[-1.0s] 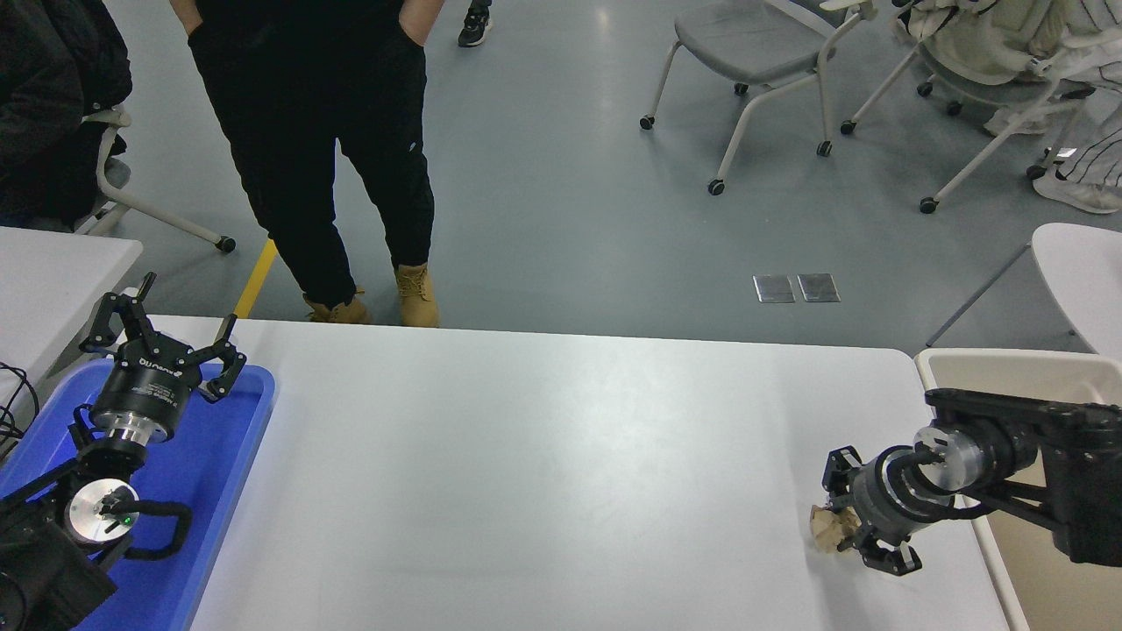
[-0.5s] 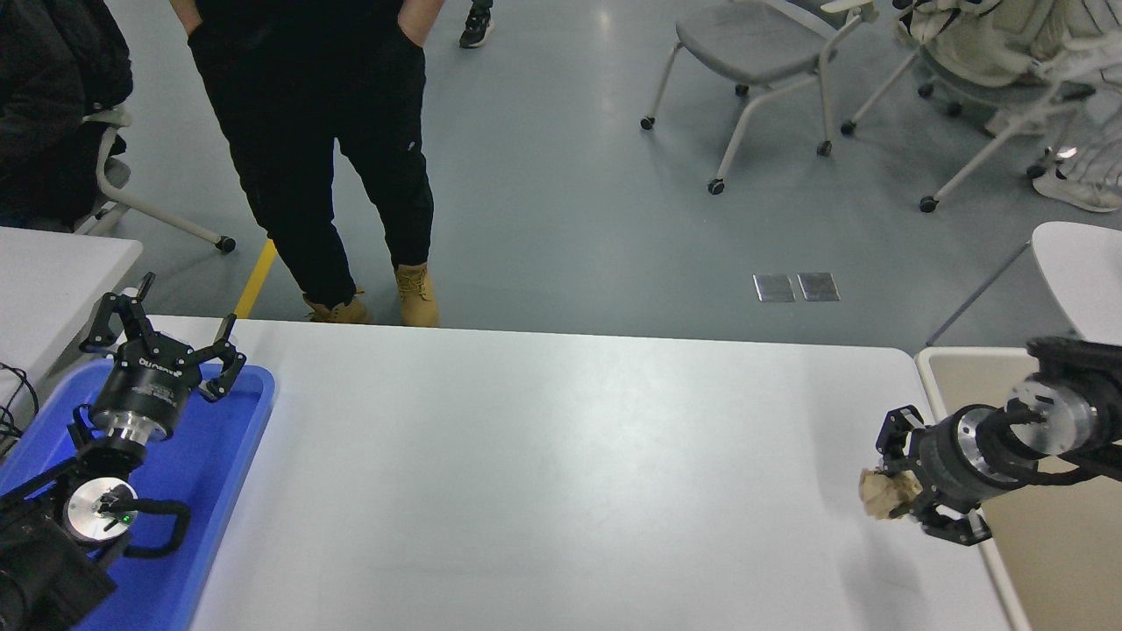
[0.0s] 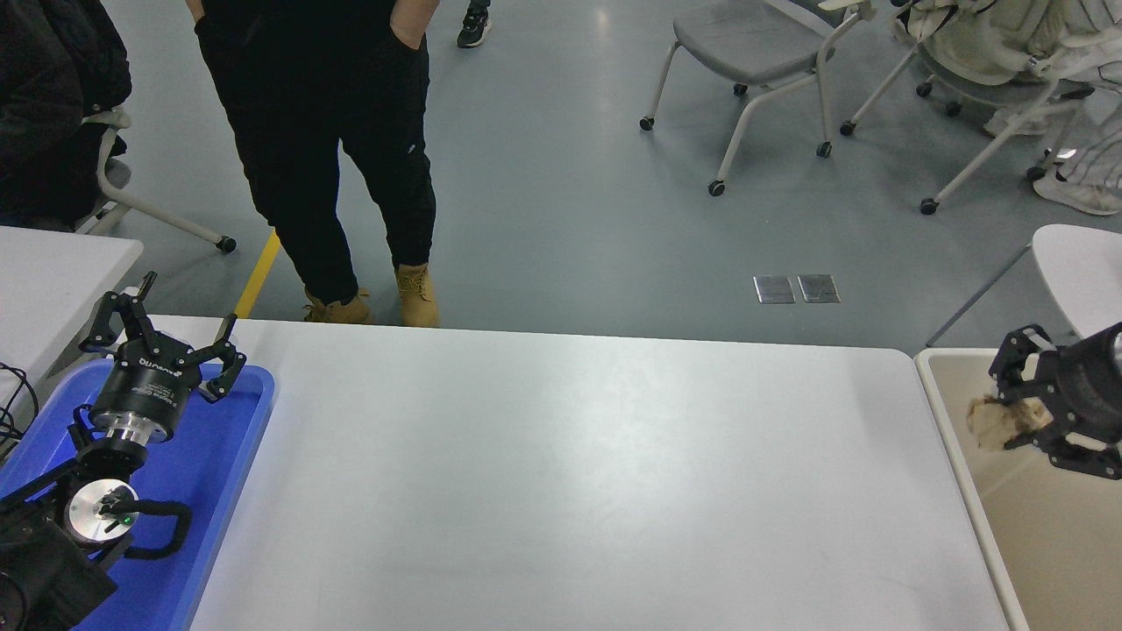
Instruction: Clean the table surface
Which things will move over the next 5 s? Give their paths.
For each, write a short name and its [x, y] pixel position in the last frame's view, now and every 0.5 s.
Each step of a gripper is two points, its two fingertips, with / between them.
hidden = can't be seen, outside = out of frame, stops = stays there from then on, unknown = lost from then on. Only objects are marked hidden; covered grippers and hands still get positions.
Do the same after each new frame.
crumpled brown paper ball: [1003, 421] [1052, 386] [1080, 366] hidden hidden [1036, 455] [990, 426] [983, 397] [1001, 395] hidden hidden
robot's right gripper: [993, 417]/[993, 417] [1056, 375]/[1056, 375] [1115, 357]/[1115, 357] outside [1100, 444]/[1100, 444] [1033, 460]/[1036, 468] [988, 409]/[987, 424] [970, 379]/[968, 394] [1011, 373]/[1006, 408] [1058, 361]/[1048, 428] [1091, 362]/[1082, 430]

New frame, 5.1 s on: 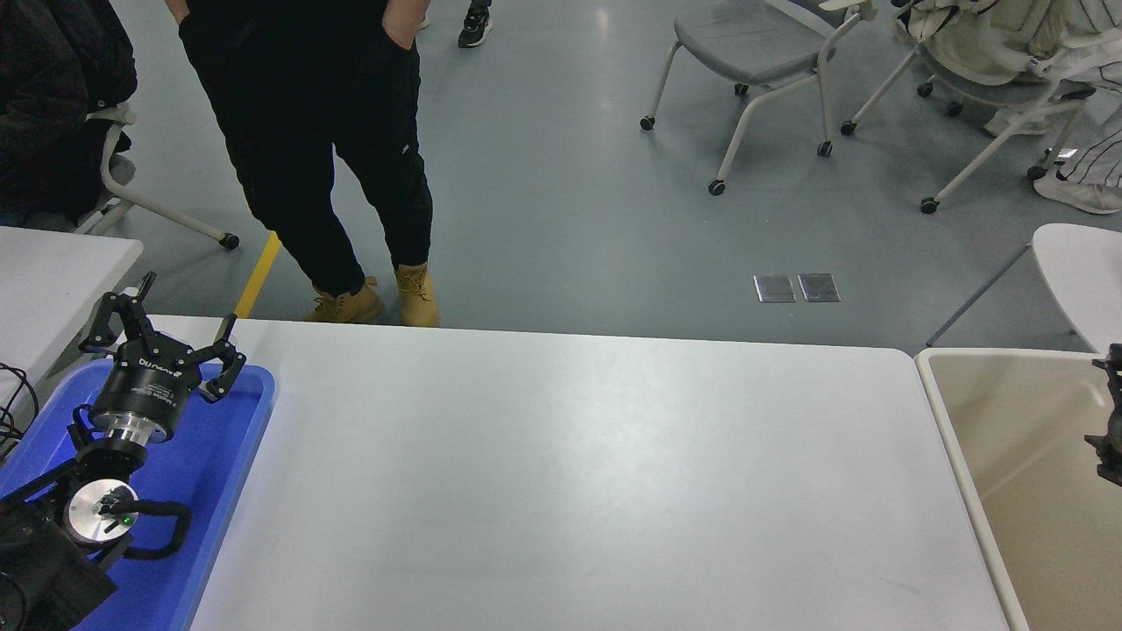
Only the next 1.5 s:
robot's right gripper: [1102, 361]/[1093, 430] [1090, 321]/[1079, 392] [914, 268]/[886, 333] [829, 253]/[783, 306]

